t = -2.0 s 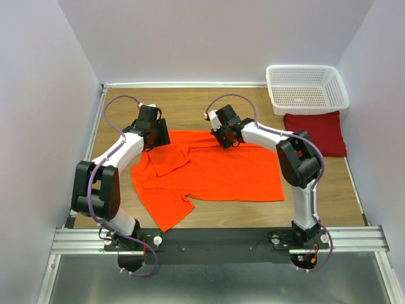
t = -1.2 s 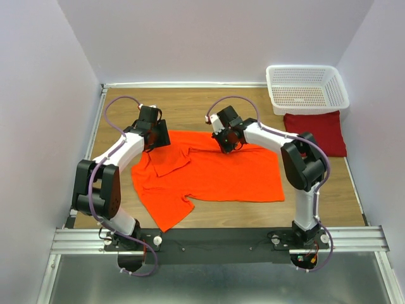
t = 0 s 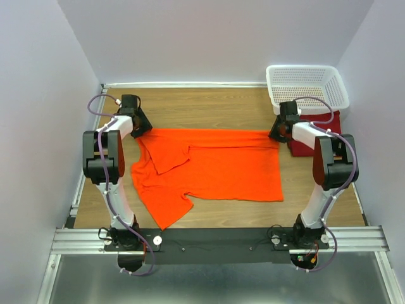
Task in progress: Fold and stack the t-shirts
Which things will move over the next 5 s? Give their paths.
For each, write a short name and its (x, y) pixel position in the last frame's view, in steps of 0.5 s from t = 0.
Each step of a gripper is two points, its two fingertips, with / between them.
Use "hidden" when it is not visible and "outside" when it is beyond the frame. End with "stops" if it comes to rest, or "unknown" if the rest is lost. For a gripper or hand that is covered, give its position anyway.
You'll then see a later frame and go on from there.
orange t-shirt: (202, 170) (200, 169) (201, 161) (202, 151) (202, 144) stops
robot's left gripper: (141, 134)/(149, 130) (140, 128)/(152, 122) (152, 144)/(163, 140) (157, 128)/(166, 123) (149, 122)/(161, 115) (134, 138)/(147, 130) (137, 164)/(146, 159) (136, 164)/(142, 160) (137, 162)/(139, 161) (132, 165)/(142, 158) (135, 167)/(143, 161)
robot's right gripper: (271, 137)/(276, 139) (257, 133)/(266, 134) (245, 138)/(254, 138) (245, 122)/(253, 122) (246, 114)/(256, 112) (253, 123)/(268, 124) (258, 161)/(265, 162) (260, 163)/(267, 164) (266, 163)/(273, 165) (267, 159)/(277, 163) (272, 158)/(288, 164)

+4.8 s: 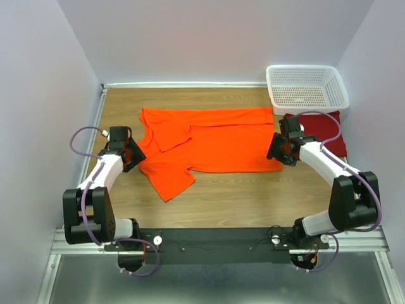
robot's left gripper: (133, 165)/(143, 158) (137, 167)/(143, 163) (140, 165)/(140, 165) (140, 167)/(140, 167) (139, 168)/(139, 168) (137, 167)/(137, 167) (135, 152)/(135, 152) (136, 149)/(136, 149) (137, 147)/(137, 147) stops
robot's right gripper: (270, 158)/(284, 163) (273, 160)/(288, 165) (275, 165)/(288, 170) (277, 168)/(287, 173) (281, 167)/(281, 168) (282, 169)/(282, 169) (280, 151)/(280, 151) (279, 143)/(279, 143) stops

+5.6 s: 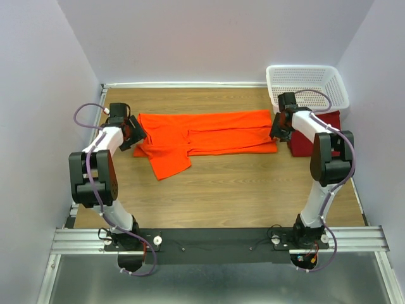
robot's left gripper: (130, 146)/(143, 138) (137, 157)/(153, 150) (149, 172)/(162, 168) (153, 173)/(159, 171) (159, 172)/(159, 172) (160, 142)/(160, 142) (159, 123)/(159, 123) (159, 125)/(159, 125) (162, 120)/(162, 120) (163, 116)/(163, 116) (161, 121)/(161, 121)
robot's right gripper: (272, 139)/(280, 141) (231, 138)/(244, 138) (198, 164)/(206, 163) (187, 163)/(192, 163) (188, 165)/(188, 165) (186, 143)/(186, 143) (187, 129)/(187, 129) (188, 131)/(188, 131) (190, 133)/(190, 133) stops

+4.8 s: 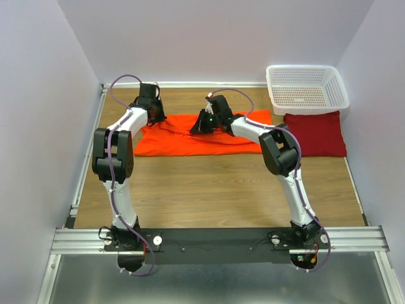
robot's left gripper: (162, 120)/(162, 120) (160, 122)/(160, 122) (151, 118)/(165, 114) (150, 134)/(161, 130) (142, 147)/(152, 142) (142, 146)/(152, 142) (142, 146)/(151, 141) (137, 145)/(147, 139) (135, 137)/(147, 129) (155, 143)/(166, 137) (156, 133)/(167, 129)
robot's right gripper: (191, 132)/(191, 132) (191, 132)/(191, 132) (193, 130)/(203, 131) (212, 144)/(216, 143) (221, 145)/(224, 145) (245, 129)/(248, 130) (267, 143)/(270, 145) (272, 149)/(274, 151) (256, 140)/(264, 143) (247, 149)/(256, 149) (235, 164)/(244, 162)

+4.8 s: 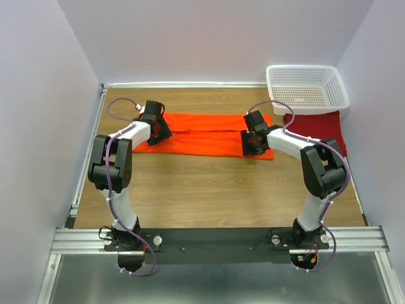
orange t-shirt: (203, 135) (198, 143) (199, 144) (199, 144) (195, 146) (190, 147) (188, 145) (188, 145) (189, 145) (197, 144) (198, 145)
robot's left gripper: (157, 142)/(167, 137) (152, 120)/(164, 117) (147, 107)/(161, 103) (158, 119)/(171, 113) (161, 120)/(173, 115) (165, 110)/(178, 107) (162, 101)/(178, 98) (168, 104)/(182, 101) (174, 114)/(188, 112) (185, 114)/(199, 111) (177, 108)/(192, 104)
robot's right gripper: (244, 154)/(253, 154) (209, 185)/(217, 180) (200, 177)/(210, 168) (216, 170)/(230, 160) (214, 177)/(229, 167) (190, 188)/(205, 178) (197, 182)/(212, 172) (197, 179)/(211, 172) (196, 180)/(210, 174) (203, 183)/(216, 176) (209, 191)/(222, 184)

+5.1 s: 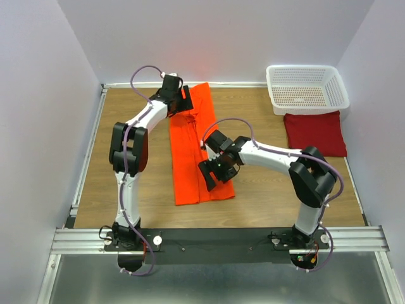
orange t-shirt: (199, 145) (199, 145) (200, 148) (199, 153) stops
robot's left gripper: (175, 110)/(190, 107) (179, 153)/(191, 151) (182, 177)/(189, 175) (176, 172)/(189, 170) (150, 158)/(164, 153) (149, 163)/(162, 159) (149, 163)/(163, 158) (149, 164)/(163, 160) stops
robot's right gripper: (209, 189)/(223, 182) (218, 132)/(233, 131) (211, 123)/(224, 123) (192, 118)/(200, 115) (186, 118)/(192, 115) (185, 120)/(190, 117) (184, 123)/(188, 121) (185, 130)/(191, 127) (184, 115)/(191, 113) (195, 119)/(195, 119) (192, 123)/(192, 123)

